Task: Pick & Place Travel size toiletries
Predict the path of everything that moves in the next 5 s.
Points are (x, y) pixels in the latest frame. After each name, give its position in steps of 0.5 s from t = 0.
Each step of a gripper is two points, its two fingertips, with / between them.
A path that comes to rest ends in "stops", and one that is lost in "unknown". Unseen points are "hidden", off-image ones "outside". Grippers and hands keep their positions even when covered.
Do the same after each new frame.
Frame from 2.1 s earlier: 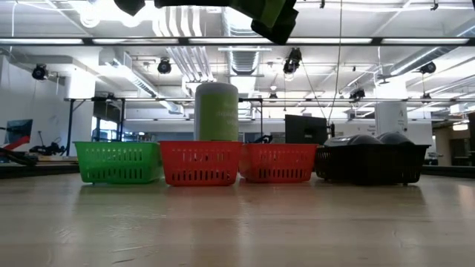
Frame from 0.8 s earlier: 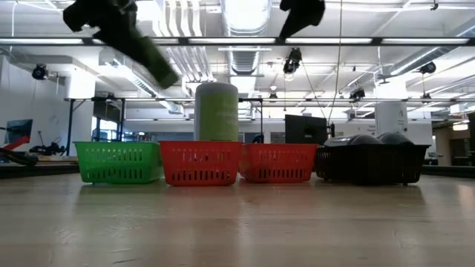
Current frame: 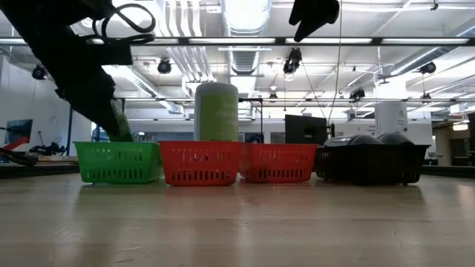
small green bottle: (118, 127) (105, 140) (100, 145) stops
robot's left gripper: (116, 128)/(120, 132) (137, 82)/(140, 73) (167, 26)/(167, 4) (166, 55)/(174, 48) (133, 59)/(140, 53) (152, 26)/(158, 19) outside outside outside outside outside
robot's right gripper: (291, 25)/(296, 41) (301, 0)/(302, 24) outside/(311, 31) (269, 53)/(281, 63) (295, 61)/(307, 61) (290, 49)/(302, 47) (289, 40)/(302, 40) (292, 46)/(303, 46) (283, 29)/(293, 32) (279, 35)/(292, 36) (279, 35)/(292, 36)

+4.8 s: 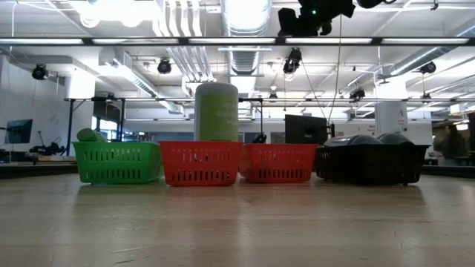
robot's left gripper: outside outside outside outside (32, 41)/(57, 43) (44, 84)/(67, 85) (41, 97)/(64, 97) (48, 98)/(70, 98) (34, 97)/(59, 98) (71, 97)/(88, 99) (66, 104)/(84, 105)
robot's right gripper: (279, 36)/(292, 36) (278, 32)/(293, 34) (278, 27)/(294, 29) (278, 28)/(293, 30) (279, 29)/(292, 31) (287, 33)/(300, 34) stops

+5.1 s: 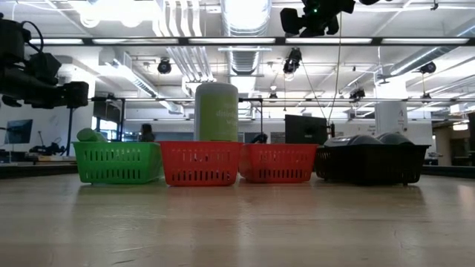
robot's right gripper: (286, 37)/(299, 37) (287, 37)/(298, 37) (285, 33)/(298, 36) (317, 6)/(330, 16) (345, 50)/(358, 63) (368, 69)/(383, 78) (396, 83)/(417, 83) (401, 92)/(420, 91) (408, 100)/(425, 99) stops

